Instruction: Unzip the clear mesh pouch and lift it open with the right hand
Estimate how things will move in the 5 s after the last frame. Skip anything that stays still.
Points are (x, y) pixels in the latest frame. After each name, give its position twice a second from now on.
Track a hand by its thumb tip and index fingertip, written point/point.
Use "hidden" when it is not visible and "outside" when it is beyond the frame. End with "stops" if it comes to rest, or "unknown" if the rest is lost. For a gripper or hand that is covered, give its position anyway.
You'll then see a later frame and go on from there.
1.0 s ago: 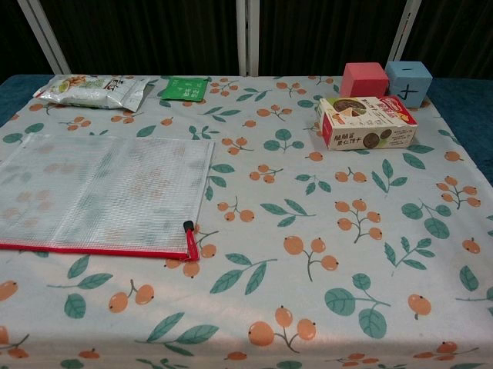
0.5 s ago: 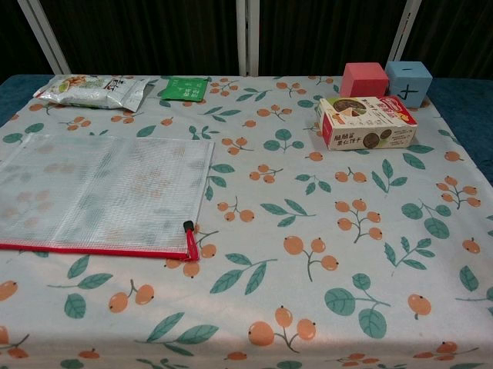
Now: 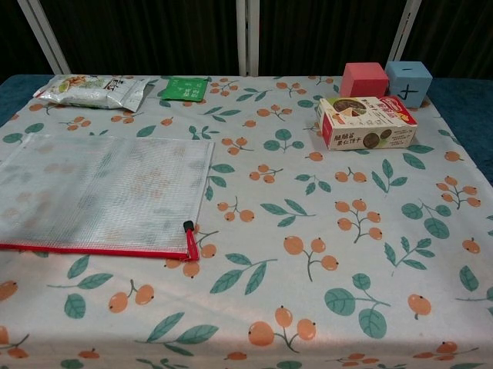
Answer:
clear mesh pouch with red zipper: (97, 195) (97, 195) (97, 195) (97, 195) (97, 195) (97, 195) (95, 193) (89, 187) (79, 178) (74, 174) (72, 173)
left robot hand: outside (142, 224)/(181, 188) (163, 238)/(195, 209) (181, 245)/(204, 226) (188, 244)/(198, 235) (189, 244)/(193, 239) (181, 221)/(184, 216) (138, 185)/(139, 179) (82, 139)/(80, 132) (49, 113)/(49, 105) (45, 107)/(44, 99)
right robot hand: outside outside outside outside outside outside outside outside (407, 128)/(341, 46) (249, 134)/(178, 74) (145, 152)/(100, 116)

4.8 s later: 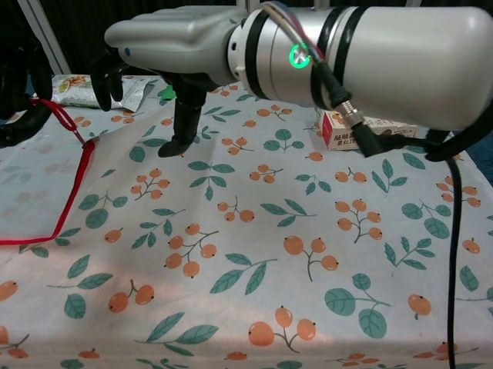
clear mesh pouch with red zipper: (72, 173) (72, 173) (71, 173) (69, 162) (71, 145) (86, 122) (105, 84) (149, 69) (189, 70) (217, 80) (224, 82)
left robot hand: (46, 107)/(45, 98) (43, 107)/(42, 99) (42, 109)/(40, 100) (40, 104)/(38, 96) (40, 98)/(37, 91) (48, 101)/(44, 93) (45, 119)/(42, 111) (56, 163)/(55, 153) (73, 201)/(73, 192) (61, 210)/(61, 201) (55, 204)/(54, 196)
right robot hand: (159, 153)/(106, 109) (115, 151)/(89, 129) (106, 151)/(92, 137) (97, 127)/(90, 115) (92, 90)/(89, 79) (92, 38)/(97, 29) (95, 6)/(103, 4) outside outside outside outside

